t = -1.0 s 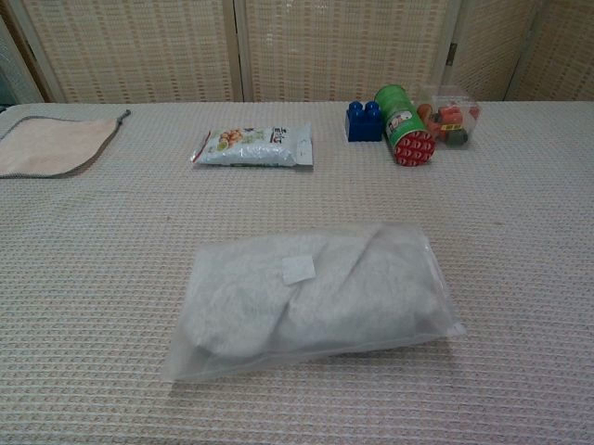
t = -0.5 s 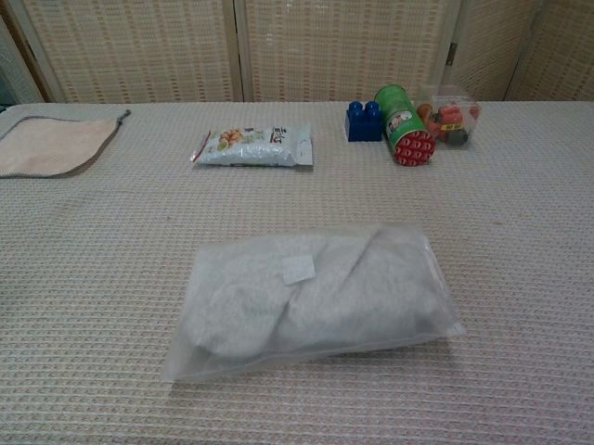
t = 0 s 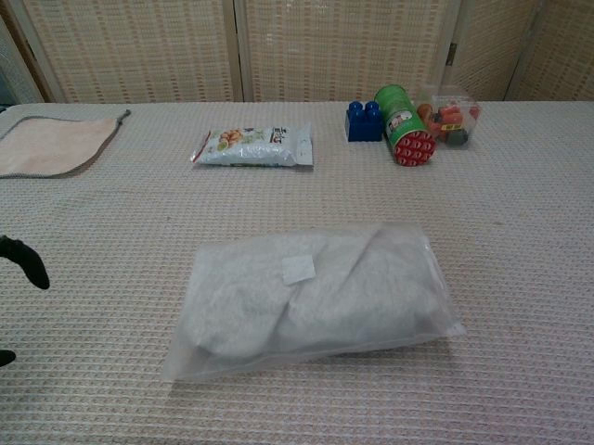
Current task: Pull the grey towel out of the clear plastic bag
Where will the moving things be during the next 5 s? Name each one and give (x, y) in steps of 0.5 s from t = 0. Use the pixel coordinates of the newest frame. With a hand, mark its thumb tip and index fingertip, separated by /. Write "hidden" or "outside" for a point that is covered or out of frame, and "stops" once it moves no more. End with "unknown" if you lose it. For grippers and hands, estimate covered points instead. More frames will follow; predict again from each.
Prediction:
clear plastic bag: (314, 297) (314, 297) (314, 297) (314, 297) (317, 296) (317, 294) (315, 290) (312, 286) (306, 282) (275, 270) (222, 250)
grey towel: (314, 293) (314, 293) (314, 293) (314, 293) (317, 292) (318, 290) (315, 288) (312, 286) (308, 282) (342, 270) (420, 250)
left robot hand: (14, 356)/(46, 286) (106, 380)/(133, 326) (156, 389)/(176, 354) (174, 379)/(184, 361) (178, 368)/(180, 365) (178, 360)/(180, 358) (172, 348)/(173, 345) (166, 336)/(169, 332) (159, 323)/(161, 319) (127, 294)/(129, 290) (81, 267)/(78, 252)
right robot hand: outside outside outside outside outside outside (517, 258)/(490, 221) (455, 275)/(424, 233) (425, 272)/(405, 237) (471, 240)/(460, 218) (529, 209)/(514, 190)

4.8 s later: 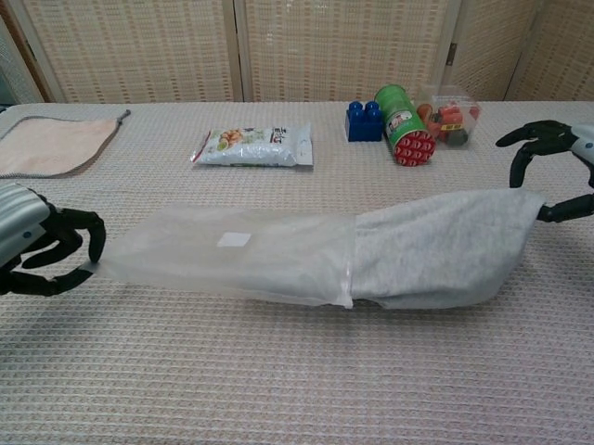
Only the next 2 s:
clear plastic bag: (237, 254) (199, 245) (177, 243) (178, 249) (178, 249)
grey towel: (394, 255) (458, 243) (495, 238) stops
left robot hand: (94, 266)/(95, 261) (61, 268)/(53, 238) (38, 282)/(45, 223) (32, 301)/(70, 222) outside

